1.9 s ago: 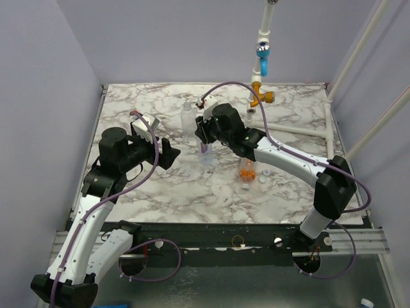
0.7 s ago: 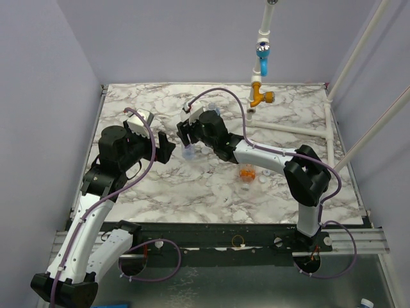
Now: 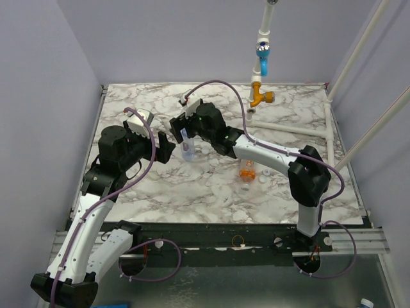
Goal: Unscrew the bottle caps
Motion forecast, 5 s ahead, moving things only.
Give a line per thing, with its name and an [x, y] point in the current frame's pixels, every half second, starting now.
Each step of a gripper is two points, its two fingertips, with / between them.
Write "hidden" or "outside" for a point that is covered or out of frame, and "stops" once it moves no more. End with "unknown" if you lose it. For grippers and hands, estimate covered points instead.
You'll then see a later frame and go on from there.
orange-labelled bottle with white cap: [247, 166] [247, 166] [247, 166] [245, 163] [241, 156] [222, 141] [189, 127] [173, 133] [163, 139] [161, 137] [165, 127]
robot's left gripper: [154, 135]/[175, 144] [153, 130]/[175, 139] [159, 129]/[180, 139] [164, 129]/[183, 140] [166, 127]/[184, 142] [166, 123]/[179, 151] [174, 132]/[176, 152] [176, 132]/[176, 148] [175, 130]/[175, 141] [169, 128]/[171, 137] [168, 121]/[174, 130]
robot's right gripper: [170, 130]/[188, 117] [202, 138]/[223, 131] [235, 171]/[258, 169] [235, 175]/[257, 173] [236, 172]/[250, 171] [220, 162]/[231, 156] [196, 152]/[202, 143] [182, 157]/[187, 149] [175, 159]/[180, 151] [177, 136]/[192, 121] [176, 109]/[191, 95]

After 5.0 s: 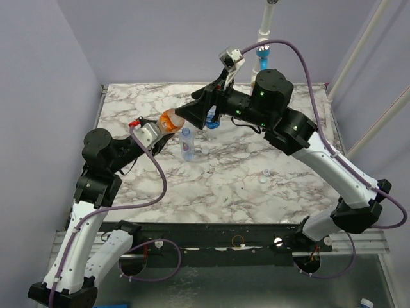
orange-labelled bottle with white cap: [165, 127] [166, 127] [167, 128] [173, 131] [175, 131] [170, 128] [169, 126] [174, 131] [178, 154] [176, 133] [171, 128]
robot's left gripper: [168, 121]/[174, 130] [169, 120]/[176, 128] [170, 121]/[177, 128] [186, 133]/[189, 143] [184, 127]/[188, 135] [176, 122]/[183, 129] [175, 120]/[181, 127] [183, 127]/[187, 134] [190, 150]/[190, 160] [184, 129]/[188, 137] [174, 119]/[181, 126]
robot's right gripper: [176, 109]/[191, 94] [171, 99]/[179, 91] [168, 96]/[172, 92] [176, 114]/[175, 105] [170, 106]/[179, 83] [161, 92]/[171, 81] [162, 91]/[166, 86] [166, 98]/[169, 92] [177, 129]/[173, 120] [170, 92]/[184, 74] [162, 93]/[172, 84]

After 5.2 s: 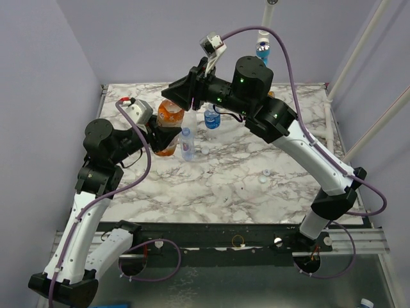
orange-labelled bottle with white cap: [168, 126] [169, 129] [175, 148] [177, 150] [173, 134] [165, 126] [164, 125] [169, 136] [177, 155] [176, 143] [169, 133]
robot's left gripper: [174, 120]/[181, 127] [173, 121]/[180, 128] [190, 145]/[190, 156] [189, 157]/[187, 166] [179, 128]/[185, 137] [168, 117]/[175, 125] [168, 118]/[175, 125] [179, 129]/[184, 137] [188, 156]/[187, 167] [185, 137]/[188, 146] [170, 118]/[177, 126]
robot's right gripper: [163, 91]/[169, 85] [162, 93]/[167, 88] [175, 125]/[172, 115] [183, 142]/[174, 116] [163, 92]/[175, 74] [161, 92]/[170, 83] [160, 92]/[165, 87] [163, 106]/[165, 99] [178, 148]/[171, 138] [168, 110]/[174, 79] [157, 91]/[170, 77]

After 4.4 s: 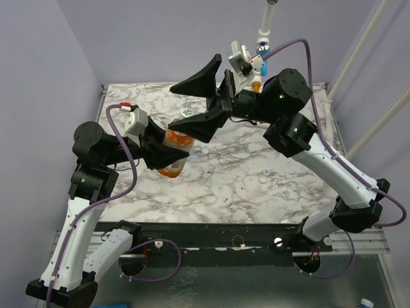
orange-labelled bottle with white cap: [177, 145] [171, 135] [164, 125] [167, 133] [172, 143] [176, 153] [170, 132] [165, 124] stops
robot's left gripper: [187, 142]/[189, 151] [171, 119]/[178, 127] [169, 117]/[175, 124] [168, 119]/[175, 125] [183, 136]/[186, 145] [188, 157]/[188, 167] [177, 125]/[182, 132] [168, 117]/[174, 123] stops
robot's right gripper: [169, 121]/[171, 88] [157, 90]/[172, 74] [156, 90]/[166, 81] [156, 92]/[162, 87] [166, 120]/[166, 111] [177, 149]/[171, 137] [165, 91]/[177, 68] [159, 89]/[168, 81] [158, 89]/[166, 82] [160, 92]/[166, 88] [162, 90]/[170, 84]

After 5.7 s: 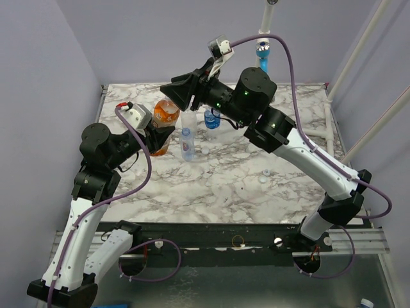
orange-labelled bottle with white cap: [164, 125] [164, 125] [163, 126] [166, 130] [170, 135] [174, 140] [166, 129] [165, 126] [167, 129] [175, 150] [177, 156]
robot's left gripper: [168, 119]/[174, 125] [168, 119]/[174, 125] [168, 119]/[174, 125] [168, 120]/[174, 126] [185, 144]/[187, 153] [186, 143]/[188, 152] [171, 120]/[177, 127] [169, 120]/[175, 126] [170, 122]/[176, 128] [188, 152]/[189, 161] [188, 150]/[189, 159]
robot's right gripper: [161, 87]/[170, 80] [159, 88]/[167, 81] [158, 90]/[168, 82] [159, 90]/[164, 86] [173, 133]/[170, 123] [177, 130]/[174, 98] [156, 92]/[172, 76] [158, 92]/[166, 85] [159, 93]/[164, 88] [177, 138]/[173, 128] [182, 137]/[174, 105]

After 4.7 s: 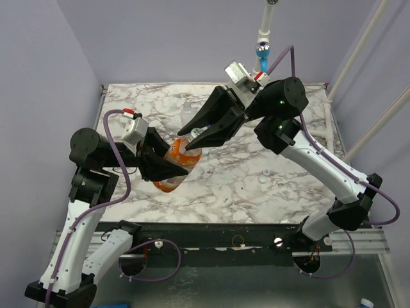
orange-labelled bottle with white cap: [179, 162] [174, 150] [167, 136] [162, 125] [164, 127] [177, 152] [177, 157] [172, 140] [166, 129] stops
robot's left gripper: [189, 159]/[188, 168] [184, 137]/[187, 145] [170, 120]/[176, 126] [167, 118]/[173, 124] [168, 120]/[174, 125] [188, 151]/[188, 160] [188, 157]/[188, 165] [177, 132]/[182, 139] [170, 123]/[176, 129] [169, 123]/[175, 129] [173, 126]/[178, 132]
robot's right gripper: [185, 147]/[179, 137] [174, 100]/[182, 72] [162, 90]/[176, 76] [161, 91]/[170, 83] [162, 92]/[166, 88] [178, 134]/[174, 125] [176, 139]/[166, 110] [159, 95]/[172, 76] [158, 94]/[170, 83] [160, 94]/[167, 89] [161, 102]/[165, 96]

